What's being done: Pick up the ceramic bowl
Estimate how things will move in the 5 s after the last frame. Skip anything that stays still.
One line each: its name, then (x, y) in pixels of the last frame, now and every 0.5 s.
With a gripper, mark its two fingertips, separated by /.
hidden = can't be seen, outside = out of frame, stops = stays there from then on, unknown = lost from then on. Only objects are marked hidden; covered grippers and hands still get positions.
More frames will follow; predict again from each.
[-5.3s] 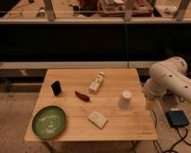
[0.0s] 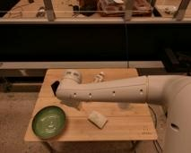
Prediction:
robot's right gripper: (79, 108)/(61, 103) (72, 108)/(54, 106) (70, 105)/(53, 105) (68, 105)/(51, 107) (68, 105)/(51, 107) (68, 105)/(52, 108) (68, 105)/(52, 108) (68, 105)/(52, 109) (67, 108)/(51, 114) (67, 109)/(52, 114) (62, 109)/(58, 110)

